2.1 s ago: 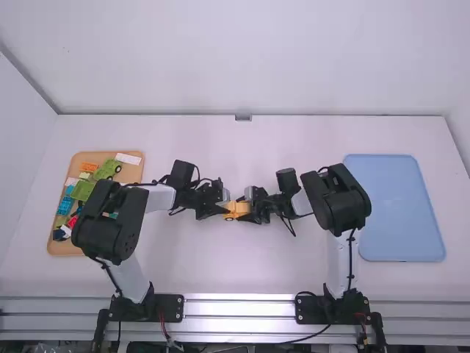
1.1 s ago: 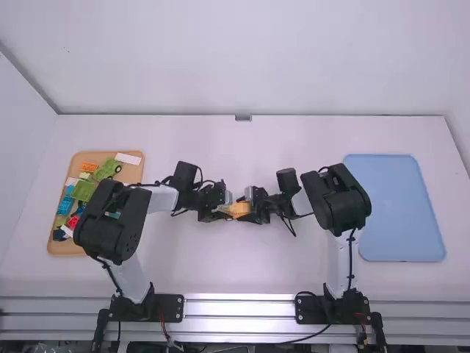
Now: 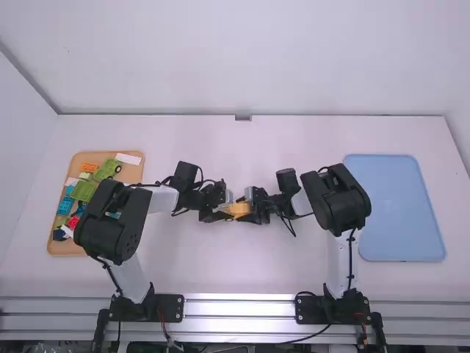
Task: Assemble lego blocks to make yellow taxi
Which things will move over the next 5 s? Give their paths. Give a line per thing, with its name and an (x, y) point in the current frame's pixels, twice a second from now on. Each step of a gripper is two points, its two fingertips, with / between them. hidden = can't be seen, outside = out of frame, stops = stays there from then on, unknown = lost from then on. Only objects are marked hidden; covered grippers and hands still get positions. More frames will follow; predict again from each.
yellow toy car base: (237, 210) (236, 210) (237, 210) (237, 210) (240, 209) (243, 208) (247, 206) stops
robot's left gripper: (232, 201)/(232, 216) (233, 200)/(233, 202) (232, 209)/(232, 209) (232, 208)/(232, 208) (213, 163)/(224, 193) (190, 159)/(210, 184) (185, 155)/(207, 178) (137, 153)/(171, 151) (84, 171)/(117, 154) (72, 183)/(100, 163) (71, 184)/(100, 164)
robot's right gripper: (237, 217)/(237, 202) (237, 217)/(237, 202) (237, 217)/(237, 202) (237, 217)/(237, 202) (239, 216)/(239, 201) (246, 215)/(248, 196) (256, 206)/(261, 178) (228, 173)/(231, 141) (214, 168)/(217, 136) (198, 170)/(206, 139) (199, 169)/(209, 138)

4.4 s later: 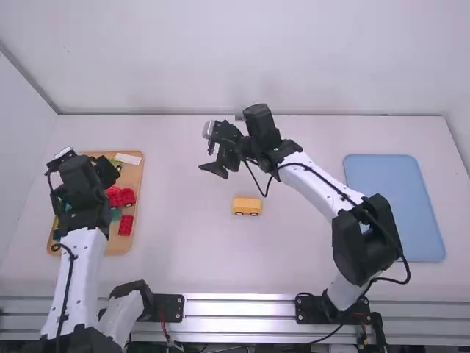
robot's left gripper: (71, 182)/(100, 161) (69, 182)/(99, 161) (54, 200)/(73, 178) (73, 169)/(95, 150) (88, 152)/(112, 138) (67, 159)/(90, 145) (84, 169)/(105, 156) (84, 168)/(102, 150) (87, 170)/(98, 149) (87, 175)/(97, 155) (90, 173)/(98, 156)

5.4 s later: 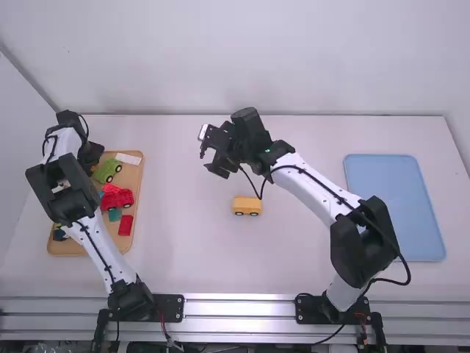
orange-yellow lego brick: (89, 168) hidden hidden hidden hidden (156, 143) (190, 152) (224, 161) (230, 163) (263, 175) (285, 200)
robot's left gripper: (88, 175)/(96, 159) (90, 176)/(96, 165) (89, 172)/(93, 167) (86, 175)/(92, 169) (68, 146)/(74, 140) (173, 151)/(180, 156) (222, 160)/(225, 169) (231, 164)/(232, 173) (230, 160)/(233, 177) (202, 149)/(224, 162) (185, 146)/(211, 153)
robot's right gripper: (206, 163)/(216, 133) (207, 165)/(217, 135) (208, 166)/(218, 136) (208, 166)/(219, 136) (211, 161)/(223, 132) (223, 160)/(228, 131) (234, 175)/(228, 151) (231, 170)/(227, 157) (230, 167)/(228, 159) (251, 160)/(255, 155) (281, 200)/(284, 194)

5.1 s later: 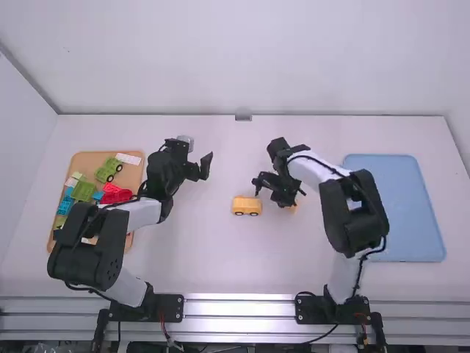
orange-yellow lego brick: (289, 206) (286, 207) (284, 208) (283, 209) (283, 208) (282, 208) (282, 208) (280, 205) (267, 201) (256, 200) (251, 199)
robot's left gripper: (185, 146)/(211, 154) (185, 147)/(211, 155) (199, 155)/(221, 170) (230, 184)/(230, 214) (236, 187)/(234, 217) (240, 190)/(237, 220) (239, 188)/(238, 217) (239, 188)/(239, 217) (245, 191)/(245, 218) (246, 199)/(246, 213) (246, 196)/(246, 211)
robot's right gripper: (281, 203)/(283, 197) (278, 218)/(280, 192) (277, 201)/(281, 175) (279, 212)/(285, 186) (276, 222)/(284, 196) (279, 214)/(282, 200) (280, 212)/(282, 203) (279, 212)/(280, 205) (263, 203)/(263, 194) (256, 198)/(256, 191) (251, 201)/(251, 193)

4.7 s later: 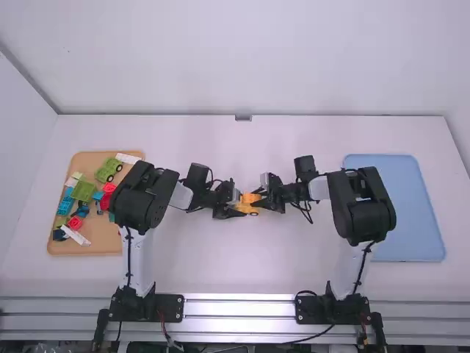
yellow toy car base: (247, 206) (247, 206) (247, 206) (247, 206) (247, 205) (248, 206) (249, 206) (247, 207) (261, 200) (302, 187) (379, 174)
orange-yellow lego brick: (252, 199) (251, 199) (250, 199) (250, 199) (250, 199) (251, 200) (251, 202) (248, 203) (262, 197) (303, 183) (382, 171)
robot's left gripper: (246, 198)/(245, 213) (245, 196)/(246, 211) (246, 198)/(246, 213) (246, 198)/(245, 213) (246, 197)/(246, 212) (248, 199)/(248, 214) (246, 193)/(247, 219) (211, 157)/(227, 182) (176, 149)/(203, 166) (174, 150)/(201, 167) (176, 145)/(203, 161)
robot's right gripper: (251, 202)/(251, 195) (247, 203)/(247, 196) (247, 203)/(247, 196) (246, 204)/(246, 196) (246, 205)/(246, 197) (250, 216)/(252, 193) (260, 206)/(263, 180) (246, 219)/(247, 194) (238, 211)/(239, 198) (295, 190)/(302, 177) (379, 175)/(397, 174)

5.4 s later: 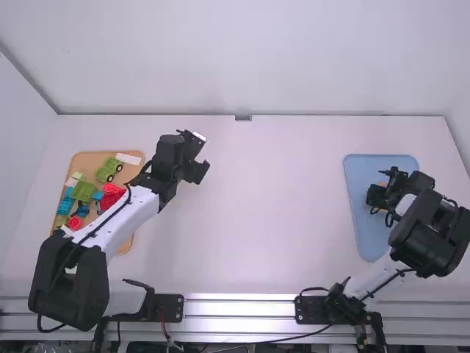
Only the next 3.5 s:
robot's left gripper: (177, 145)/(203, 161) (176, 142)/(203, 159) (162, 146)/(194, 162) (148, 180)/(173, 187) (151, 209)/(164, 210) (151, 204)/(156, 205) (151, 201)/(151, 201) (151, 201)/(151, 201)
robot's right gripper: (369, 191)/(392, 196) (358, 173)/(391, 173) (308, 154)/(339, 140) (325, 148)/(353, 141) (330, 172)/(346, 171) (331, 200)/(335, 200) (332, 209)/(332, 209) (336, 203)/(336, 203)

